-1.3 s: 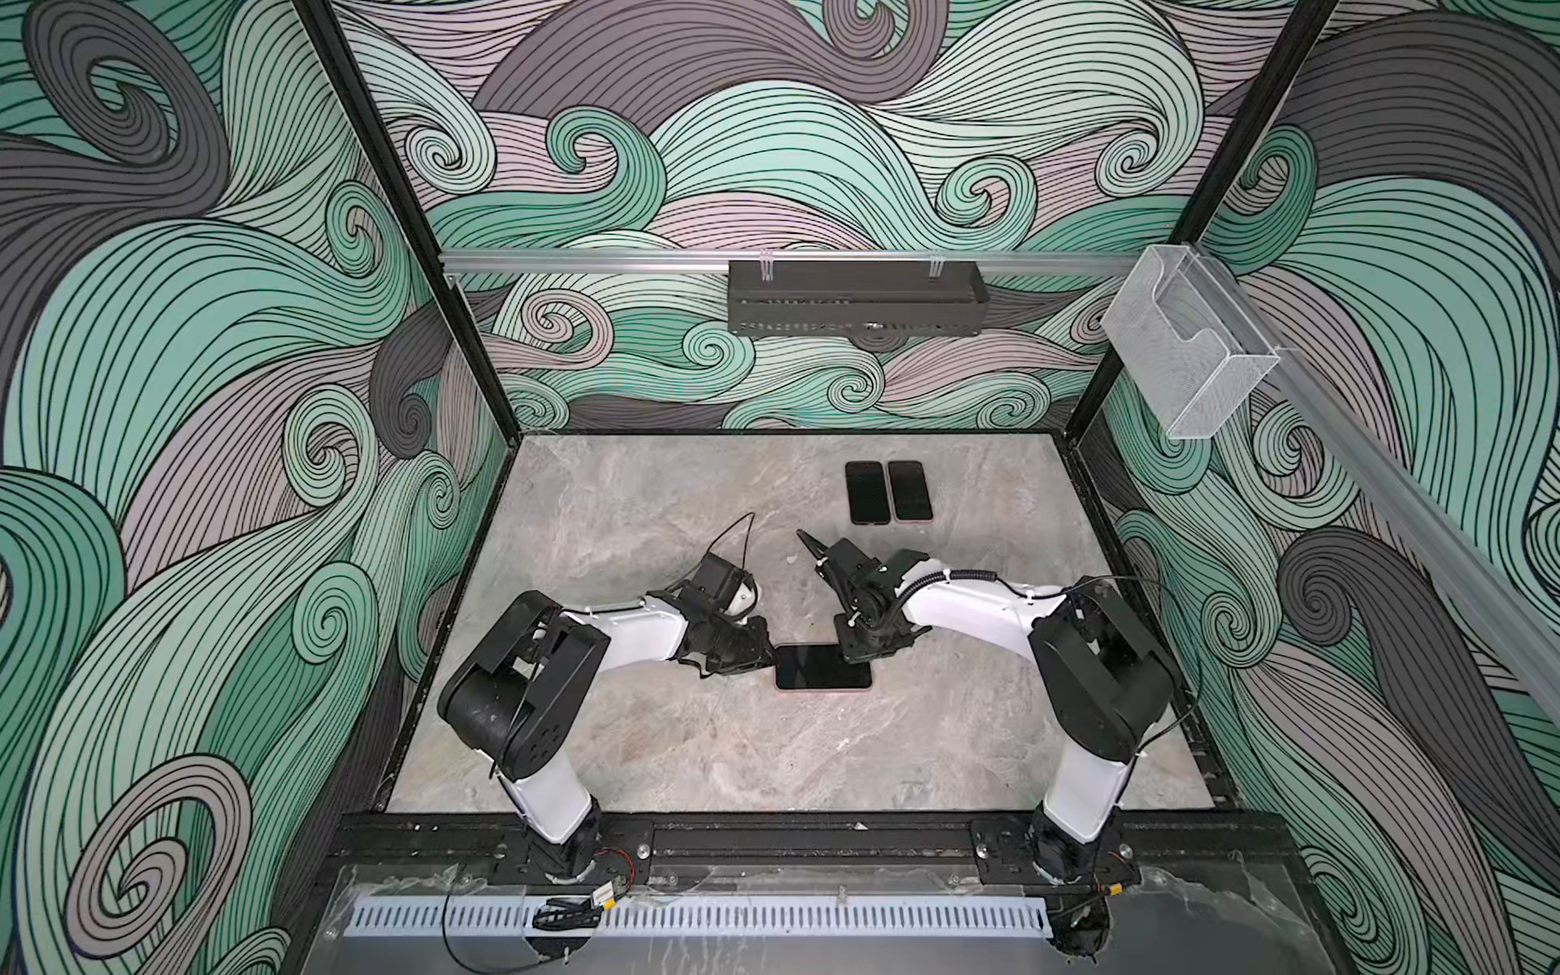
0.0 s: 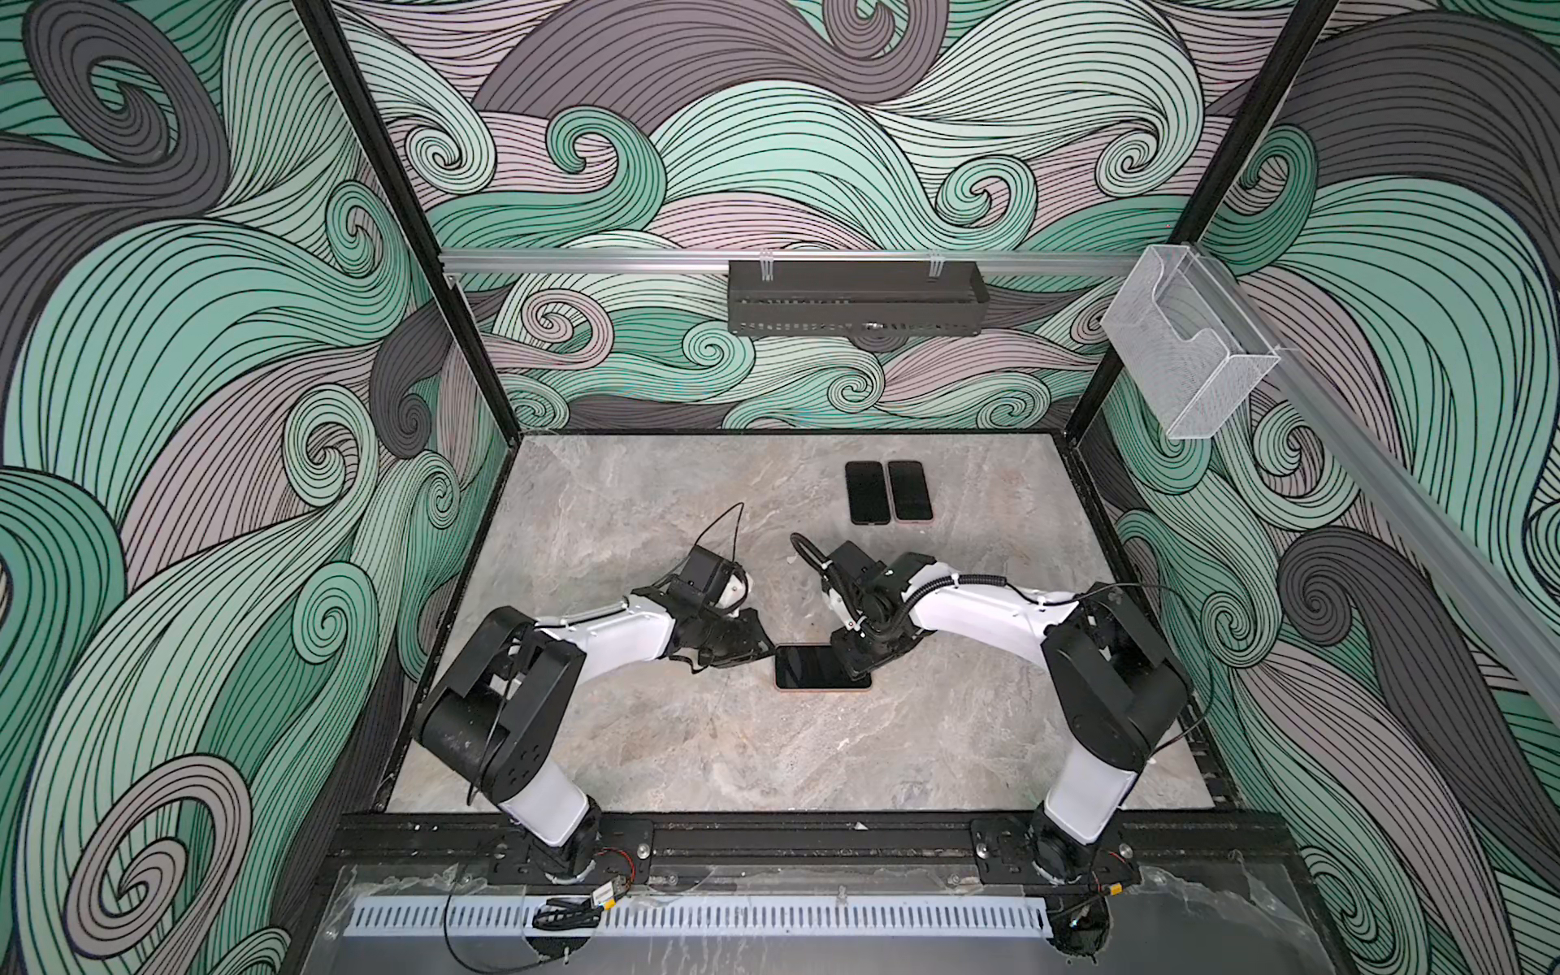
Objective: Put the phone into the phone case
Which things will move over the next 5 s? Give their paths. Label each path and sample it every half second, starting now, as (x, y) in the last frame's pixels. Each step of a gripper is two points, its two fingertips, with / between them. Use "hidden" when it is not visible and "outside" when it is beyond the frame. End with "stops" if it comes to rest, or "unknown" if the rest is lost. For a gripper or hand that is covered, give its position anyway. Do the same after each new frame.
black phone in pink-edged case: (824, 665) (824, 665) (824, 665) (824, 665) (824, 663) (827, 659) (861, 624) (905, 559) (939, 517) (952, 498) (955, 487)
robot's left gripper: (761, 654)/(773, 651) (701, 640)/(730, 630) (638, 660)/(688, 642) (620, 671)/(673, 650) stops
robot's right gripper: (846, 671)/(870, 658) (822, 673)/(852, 627) (814, 694)/(834, 643) (817, 693)/(832, 642) (821, 688)/(835, 643) (818, 678)/(841, 643) (843, 639)/(878, 620) (888, 564)/(928, 556) (922, 516)/(962, 514) (942, 499)/(980, 498) (939, 487)/(976, 487)

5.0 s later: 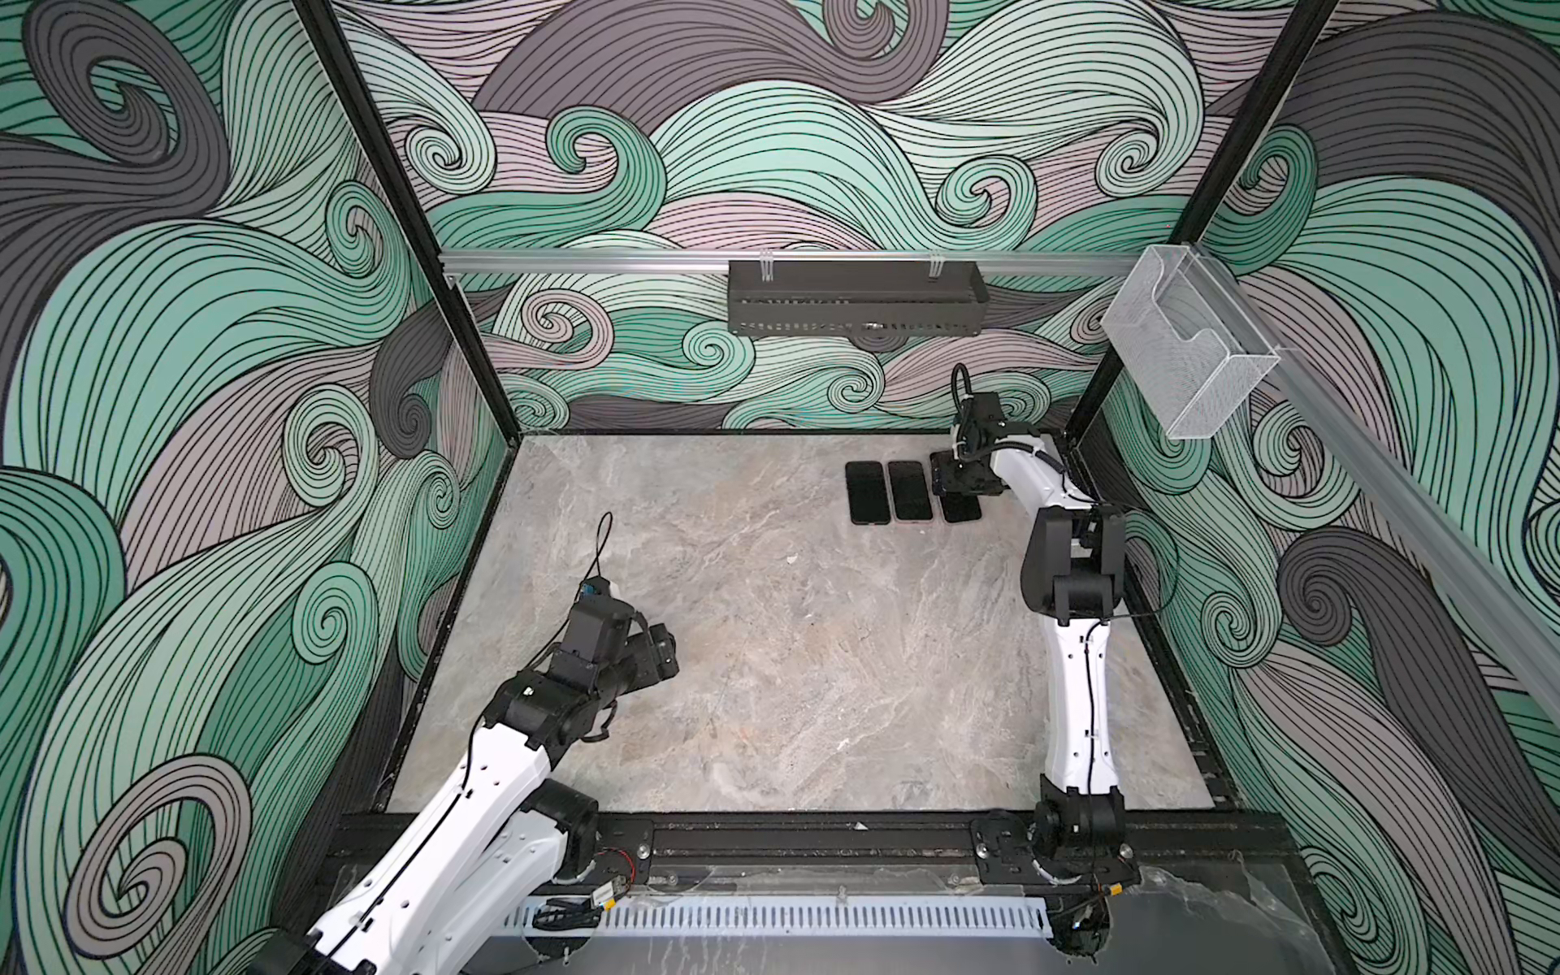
robot's left gripper: (617, 659)/(672, 641) (618, 654)/(673, 636) (619, 654)/(673, 636) (620, 657)/(675, 639) (614, 632)/(672, 617) (575, 573)/(638, 562) (557, 583)/(617, 572) stops
robot's right gripper: (939, 487)/(976, 487) (938, 491)/(974, 493) (938, 491)/(973, 494) (937, 489)/(975, 494) (938, 470)/(983, 475) (959, 470)/(1013, 472) (982, 552)/(1040, 557) (1000, 563)/(1058, 576) (990, 554)/(1045, 563) (968, 559)/(1022, 561) (966, 559)/(1021, 561)

